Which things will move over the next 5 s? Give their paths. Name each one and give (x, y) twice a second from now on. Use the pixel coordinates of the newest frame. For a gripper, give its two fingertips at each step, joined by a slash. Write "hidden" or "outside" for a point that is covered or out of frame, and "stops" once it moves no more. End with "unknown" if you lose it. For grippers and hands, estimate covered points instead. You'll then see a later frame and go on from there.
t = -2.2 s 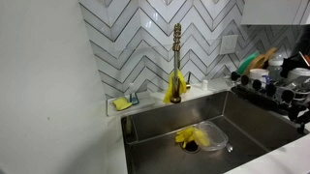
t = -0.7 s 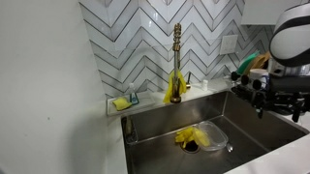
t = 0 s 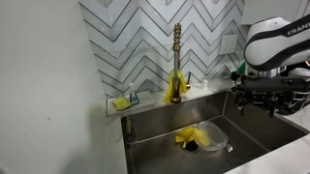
gripper: (270, 116)/(243, 114) (262, 116)/(237, 113) (228, 121)/(210, 114) (229, 119)/(210, 112) (226, 121)/(208, 115) (216, 127)/(201, 120) (209, 128)/(196, 120) (203, 131)/(194, 125) (200, 132)/(197, 130) (203, 126)/(201, 125) (206, 115)/(204, 115)

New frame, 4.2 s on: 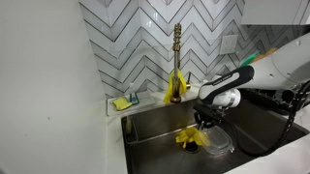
clear plastic container: (216, 140) (213, 137) (210, 135) (207, 134) (206, 135) (205, 135) (205, 135) (205, 135) (205, 135) (204, 133) (204, 133)
gripper: (201, 131)/(199, 129) (204, 121)/(202, 120) (207, 114)/(205, 113) (206, 118)/(203, 117) (199, 122)/(197, 121) (207, 117)/(197, 113) (216, 115)/(200, 115) (216, 120)/(201, 124) (215, 126)/(207, 130) (213, 129)/(212, 129) (210, 125)/(209, 125)

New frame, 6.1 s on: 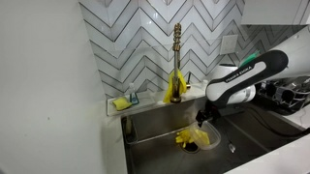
clear plastic container: (204, 135) (204, 135) (204, 135) (205, 135) (206, 136) (207, 133) (209, 129) (223, 126) (238, 122) (244, 121) (263, 119)
gripper: (212, 123)/(200, 126) (211, 125)/(198, 128) (204, 129)/(191, 132) (197, 134)/(185, 138) (199, 135)/(190, 139) (193, 132)/(192, 133) (196, 128)/(195, 129) (205, 126)/(204, 127) (222, 122)/(221, 123) (223, 122)/(221, 122) (240, 121)/(238, 122)

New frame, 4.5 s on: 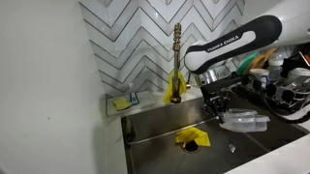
clear plastic container: (244, 121) (265, 119) (288, 118) (297, 125) (302, 129) (306, 131) (308, 134) (308, 133) (308, 130) (308, 126) (308, 124)
gripper: (223, 122)/(222, 122) (241, 121)/(240, 122) (257, 121)/(255, 122) (270, 128)/(268, 129) (268, 126)/(266, 127) (278, 132)/(276, 133) (294, 134)/(292, 135) (296, 128)/(294, 129) (303, 125)/(295, 129) outside/(291, 125) outside/(298, 120)

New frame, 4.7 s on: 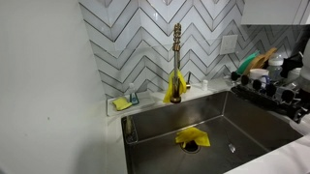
gripper: outside/(296, 121) outside/(295, 119) outside/(304, 117) outside outside outside outside outside outside outside outside

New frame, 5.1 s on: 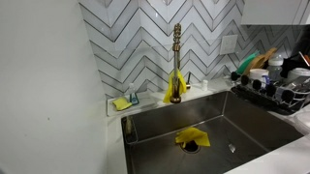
translucent grey container: (301, 77) (301, 77) (301, 77) (301, 77) (301, 78) (300, 78) (297, 79) (294, 79) (291, 79) (287, 76) (286, 72)
gripper: outside outside outside outside outside outside outside/(308, 59) (301, 63)/(299, 63) (299, 65)/(297, 65) (303, 64)/(293, 63) outside

